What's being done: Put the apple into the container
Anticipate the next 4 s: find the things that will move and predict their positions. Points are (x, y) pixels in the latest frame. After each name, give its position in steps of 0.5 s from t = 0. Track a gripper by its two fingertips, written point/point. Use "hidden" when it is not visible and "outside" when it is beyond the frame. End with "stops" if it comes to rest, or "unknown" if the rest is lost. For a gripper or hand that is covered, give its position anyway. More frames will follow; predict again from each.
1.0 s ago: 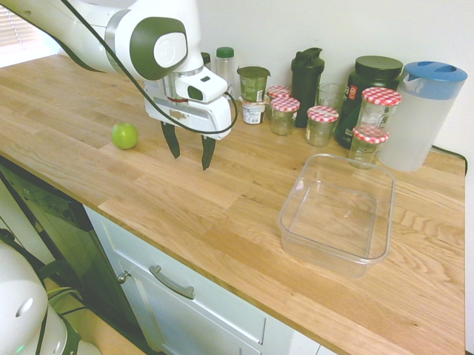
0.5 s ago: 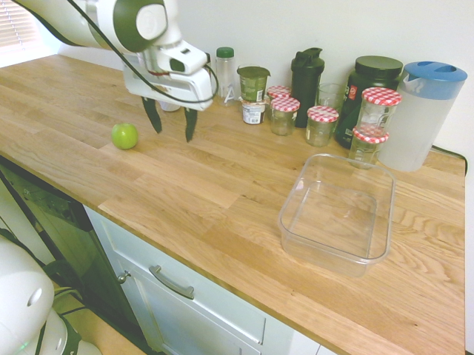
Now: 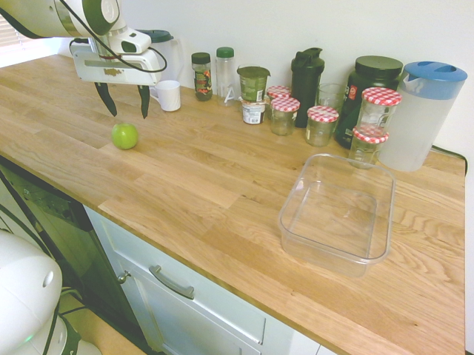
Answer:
green apple: (124, 136) (123, 136) (122, 136) (123, 135) (136, 116) (230, 99) (303, 153) (323, 191) (330, 203)
gripper: (145, 115)/(117, 113) (134, 127)/(105, 126) (137, 135)/(109, 136) (137, 138)/(110, 139) (147, 121)/(124, 121) (243, 105)/(218, 99) (315, 168)/(289, 151) (333, 210)/(311, 190) (340, 219)/(319, 199)

